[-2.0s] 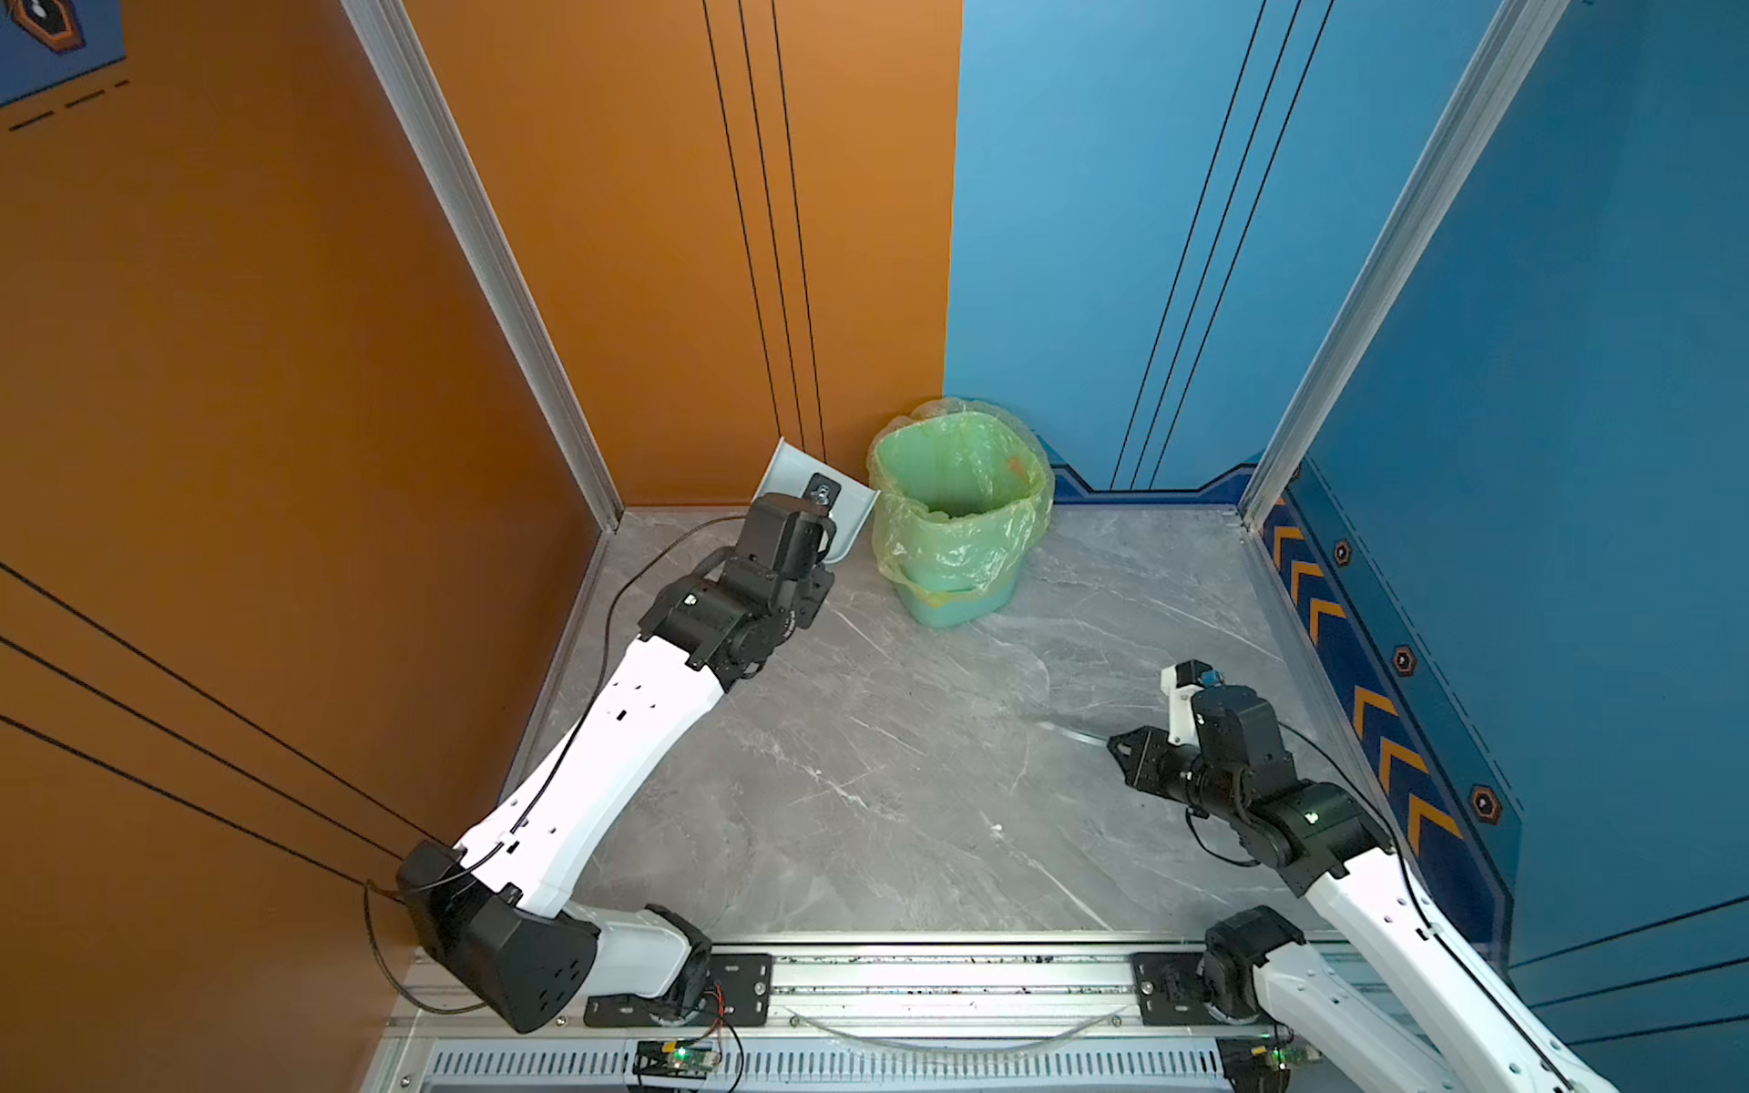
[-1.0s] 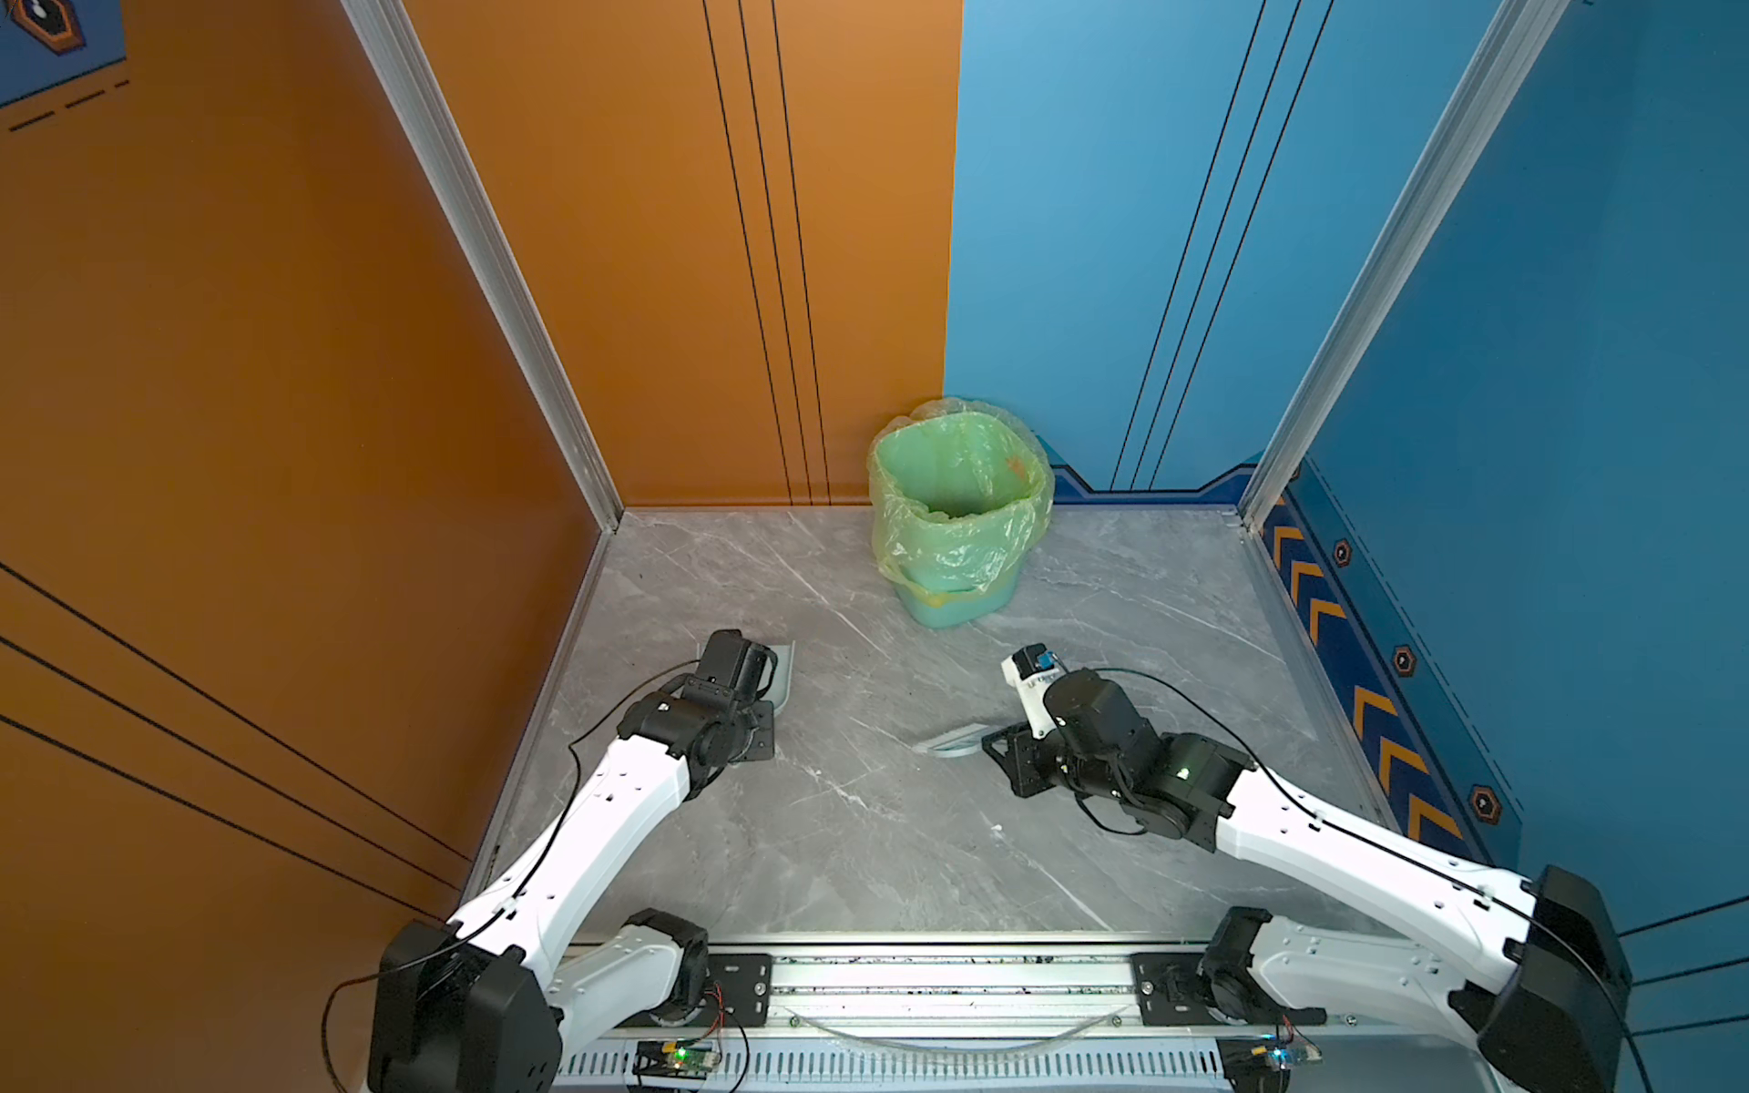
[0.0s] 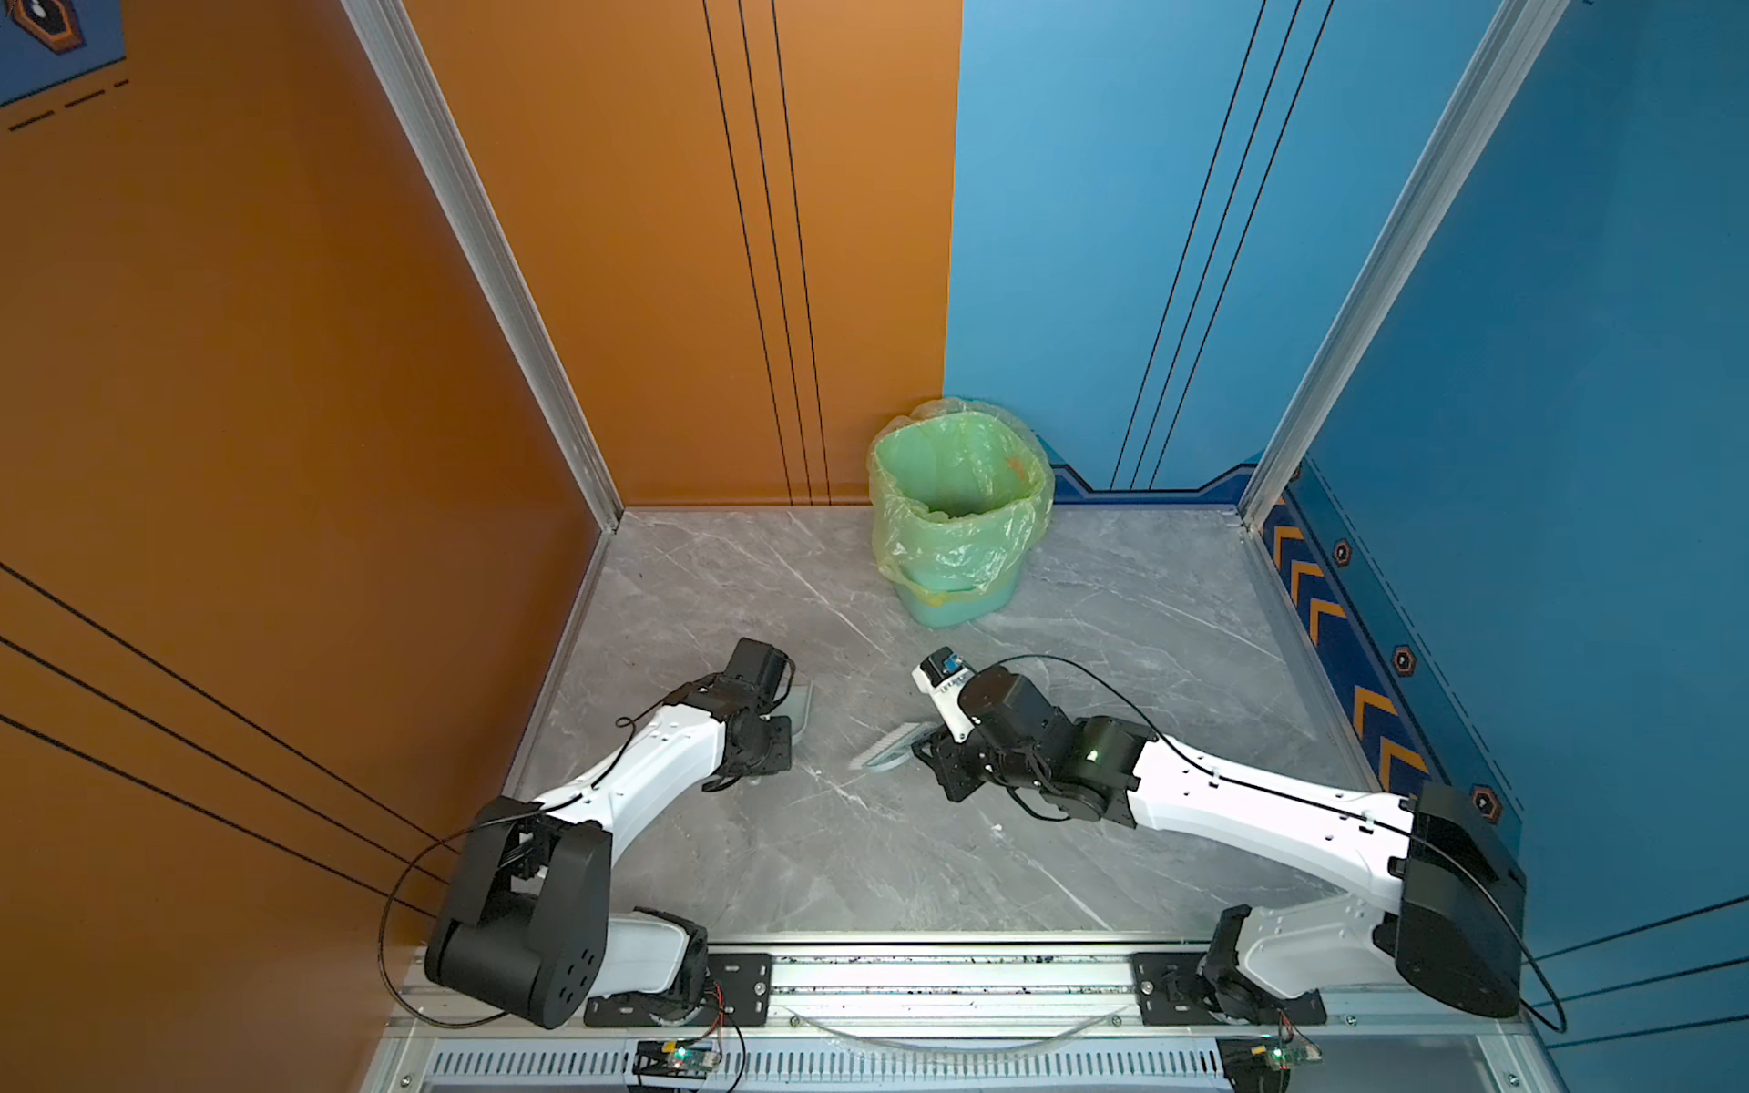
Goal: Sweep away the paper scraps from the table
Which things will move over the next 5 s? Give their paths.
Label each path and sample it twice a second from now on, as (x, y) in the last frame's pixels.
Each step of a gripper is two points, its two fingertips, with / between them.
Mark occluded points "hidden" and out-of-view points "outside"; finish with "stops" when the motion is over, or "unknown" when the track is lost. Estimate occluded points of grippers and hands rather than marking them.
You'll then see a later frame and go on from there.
small hand brush: (896, 746) (889, 741) (858, 738) (799, 726) (778, 721) stops
robot's left gripper: (754, 758)/(770, 757) (721, 762)/(790, 750) (689, 760)/(759, 738) (675, 766)/(746, 740) (670, 771)/(739, 741) (673, 772)/(742, 742) (673, 773)/(742, 744) (674, 774)/(743, 744) (676, 774)/(744, 744) (678, 772)/(747, 744) (688, 758)/(758, 737)
robot's right gripper: (916, 748)/(926, 741) (910, 742)/(920, 735) (878, 745)/(887, 736) (811, 733)/(820, 724) (791, 721)/(801, 713) (788, 724)/(801, 714) (787, 733)/(803, 720) (791, 747)/(809, 731) (785, 745)/(808, 726) (803, 742)/(827, 721) (872, 744)/(899, 721)

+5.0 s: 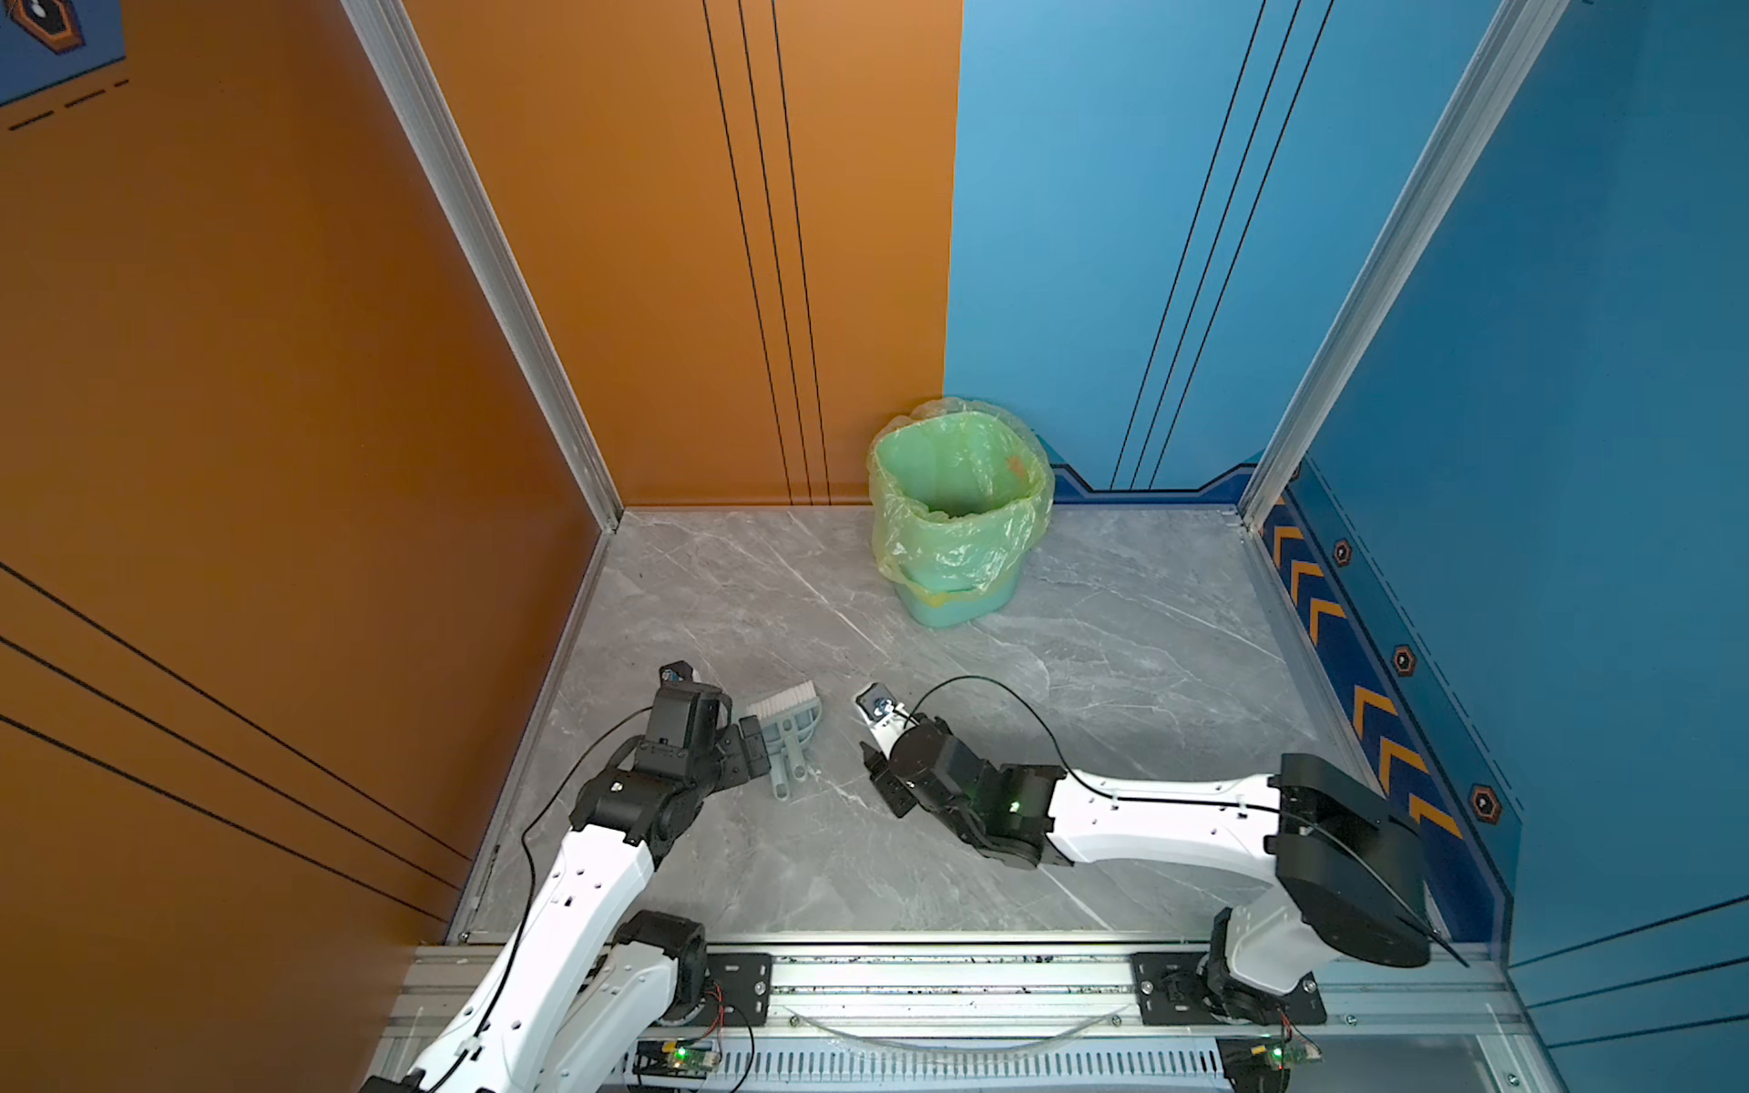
robot's left gripper: (687, 759)/(757, 737) (707, 744)/(778, 733) (707, 709)/(780, 711) (693, 681)/(765, 688) (682, 674)/(753, 678) (680, 669)/(749, 670) (688, 671)/(755, 671) (695, 661)/(760, 661) stops
robot's right gripper: (865, 745)/(892, 721) (999, 735)/(1031, 719) (1116, 718)/(1154, 716) (1135, 722)/(1176, 723) (1147, 710)/(1202, 714) (1153, 690)/(1206, 696) (1167, 672)/(1219, 681) (1156, 661)/(1205, 668) (1145, 659)/(1194, 665) stops

